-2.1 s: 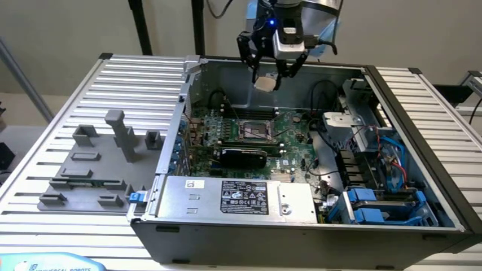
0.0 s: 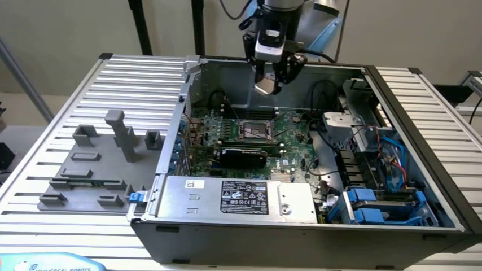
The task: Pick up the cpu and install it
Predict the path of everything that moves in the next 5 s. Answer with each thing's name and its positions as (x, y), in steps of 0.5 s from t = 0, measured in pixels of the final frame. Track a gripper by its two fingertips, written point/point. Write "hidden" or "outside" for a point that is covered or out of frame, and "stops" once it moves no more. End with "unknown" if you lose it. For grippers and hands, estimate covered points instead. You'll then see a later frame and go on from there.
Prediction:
square silver CPU: (264, 87) (264, 88) (264, 89) (264, 90) (264, 91) (264, 92) (263, 94) (263, 96) (262, 98) (262, 101) (262, 103)
gripper: (275, 94)/(259, 84) (275, 95)/(260, 85) (274, 96)/(261, 86) (274, 98)/(262, 86) (273, 99)/(263, 87) (271, 101)/(262, 88) (270, 102)/(262, 90) (269, 104)/(263, 92) (268, 107)/(263, 95) (266, 111)/(261, 98) (264, 114)/(261, 101)

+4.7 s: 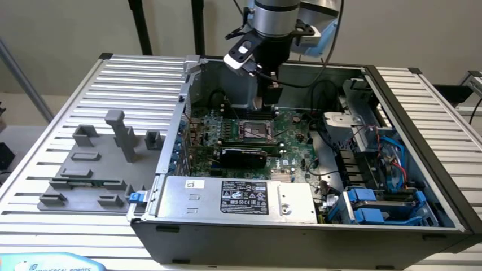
square silver CPU: (262, 102) (261, 105) (259, 108) (258, 112) (257, 114) (256, 117) (255, 121) (255, 123) (255, 125) stops
gripper: (265, 112)/(261, 99) (264, 115)/(260, 102) (262, 118)/(260, 105) (261, 121)/(259, 108) (259, 124)/(259, 111) (256, 126)/(256, 113) (256, 129)/(256, 116) (256, 131)/(255, 119) (257, 133)/(256, 120) stops

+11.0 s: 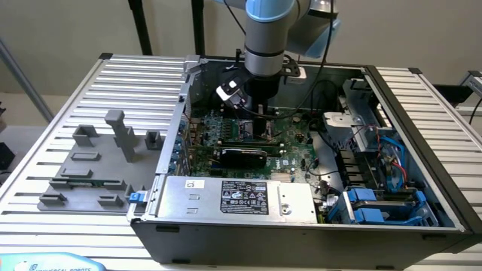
gripper: (256, 138)/(256, 122) (257, 135)/(256, 121) (257, 132)/(256, 123) (257, 129)/(256, 127) (256, 128)/(256, 128) (256, 128)/(256, 128) (256, 128)/(256, 128) (257, 127)/(257, 127) (263, 123)/(263, 123) (270, 119)/(270, 119) (278, 116)/(278, 116)

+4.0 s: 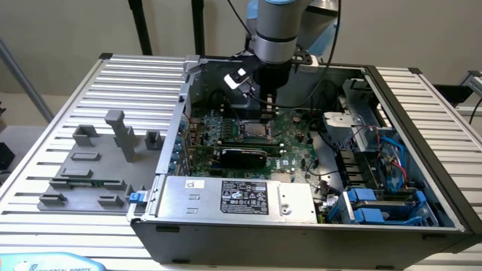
metal CPU socket retention plate: (279, 126) (279, 126) (279, 126) (279, 126) (279, 126) (279, 126) (279, 126) (279, 126) (277, 125) (272, 121) (270, 121)
gripper: (263, 123)/(263, 123) (270, 119)/(270, 119) (278, 116)/(278, 116) (287, 115)/(287, 115) (296, 115)/(296, 115) (301, 117)/(301, 117) (300, 120)/(300, 120) (299, 122)/(299, 122) (295, 122)/(295, 122) (289, 122)/(289, 122) (282, 121)/(282, 121)

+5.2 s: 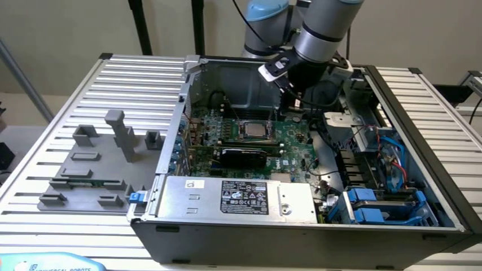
metal CPU socket retention plate: (269, 121) (261, 126) (257, 129) stops
gripper: (279, 121)/(279, 121) (271, 120)/(271, 120) (261, 120)/(261, 120) (251, 121)/(251, 120) (240, 121)/(240, 121) (231, 121)/(231, 121) (225, 121)/(225, 121) (228, 122)/(228, 122) (236, 125)/(236, 125) (237, 127)/(237, 127) (239, 130)/(239, 130)

